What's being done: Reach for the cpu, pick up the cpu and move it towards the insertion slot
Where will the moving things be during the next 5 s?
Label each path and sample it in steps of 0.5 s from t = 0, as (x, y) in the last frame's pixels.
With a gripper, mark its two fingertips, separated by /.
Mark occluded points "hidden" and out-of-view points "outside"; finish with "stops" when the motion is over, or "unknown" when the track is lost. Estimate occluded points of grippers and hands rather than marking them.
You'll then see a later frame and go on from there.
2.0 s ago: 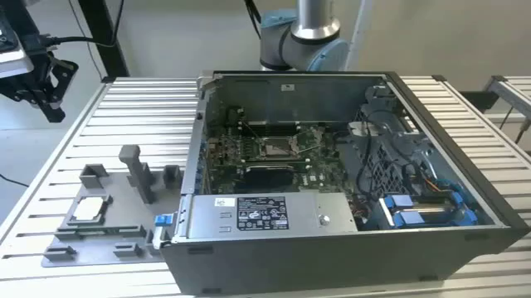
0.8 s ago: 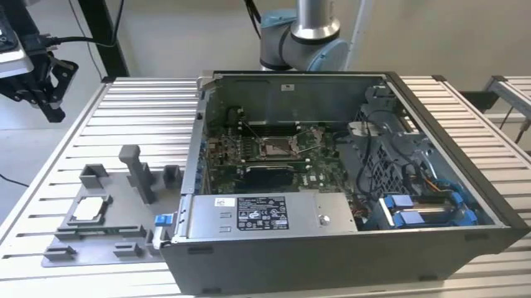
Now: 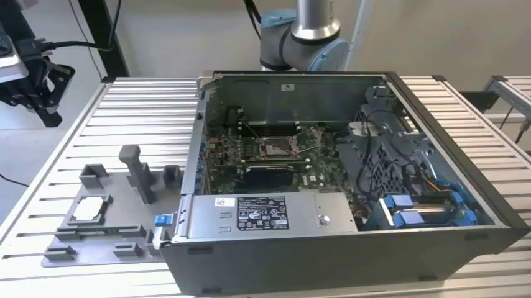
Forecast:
gripper: (60, 122)/(60, 122) (61, 126)/(61, 126) (63, 130)/(63, 130) (64, 131)/(64, 131) (64, 131)/(64, 131) (64, 131)/(64, 131) (64, 131)/(64, 131) (64, 132)/(64, 132) (66, 134)/(66, 134) (67, 139)/(67, 139) (67, 144)/(67, 144)

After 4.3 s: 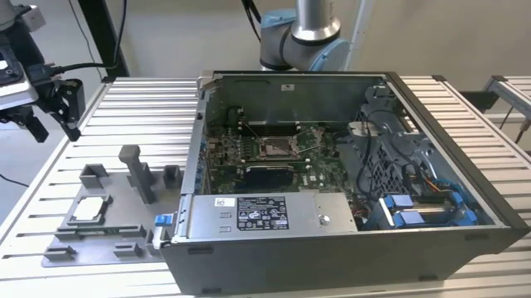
gripper: (67, 137)/(67, 137) (67, 142)/(67, 142) (67, 145)/(67, 145) (68, 148)/(68, 148) (92, 144)/(34, 146) (92, 145)/(35, 148) (95, 149)/(38, 152) (97, 153)/(41, 156) (76, 163)/(76, 163) (77, 166)/(77, 166) (79, 169)/(79, 169)

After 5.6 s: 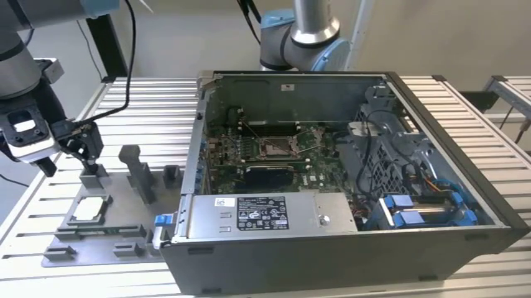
gripper: (103, 166)/(50, 169) (105, 170)/(52, 172) (107, 173)/(55, 176) (108, 176)/(57, 178) (108, 176)/(57, 178) (108, 176)/(57, 179) (108, 177)/(57, 180) stops

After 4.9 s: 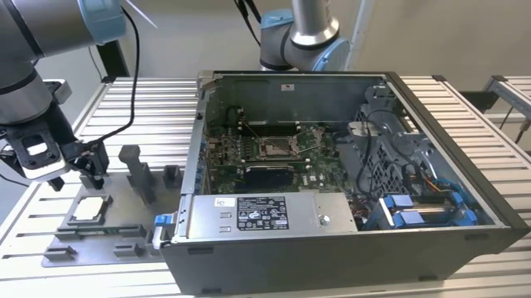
gripper: (109, 181)/(58, 184) (109, 182)/(59, 185) (110, 183)/(59, 186) (110, 186)/(60, 188) (111, 189)/(61, 192) (112, 193)/(63, 196) (113, 195)/(64, 198) (114, 197)/(66, 200) (115, 199)/(67, 202) stops

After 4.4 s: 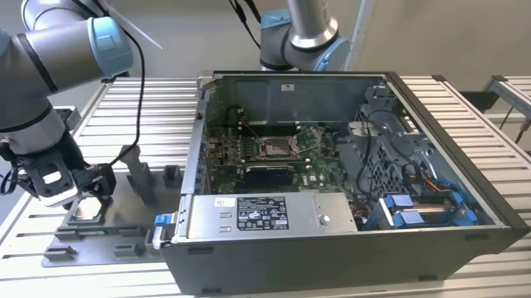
gripper: (116, 200)/(68, 203) (116, 201)/(68, 204) (117, 202)/(69, 205) (116, 203)/(68, 206) (116, 203)/(69, 206) (116, 204)/(69, 207) (116, 204)/(69, 207) (96, 209)/(96, 209) stops

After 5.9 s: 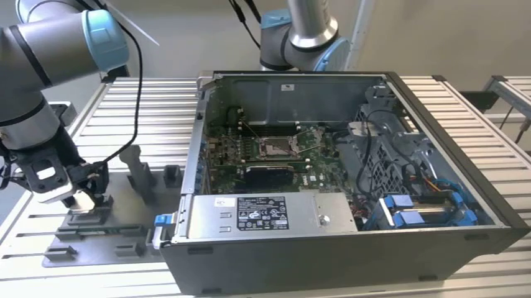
silver square CPU: (81, 199) (79, 196) (77, 194) (75, 192) (74, 190) (72, 187) (70, 184) (68, 182) (66, 179) (64, 177) (62, 175)
gripper: (91, 202)/(91, 202) (89, 199)/(89, 199) (87, 197)/(87, 197) (86, 195)/(86, 195) (84, 192)/(84, 192) (82, 190)/(82, 190) (81, 187)/(81, 187) (79, 185)/(79, 185) (77, 182)/(77, 182) (75, 180)/(75, 180) (74, 177)/(74, 177)

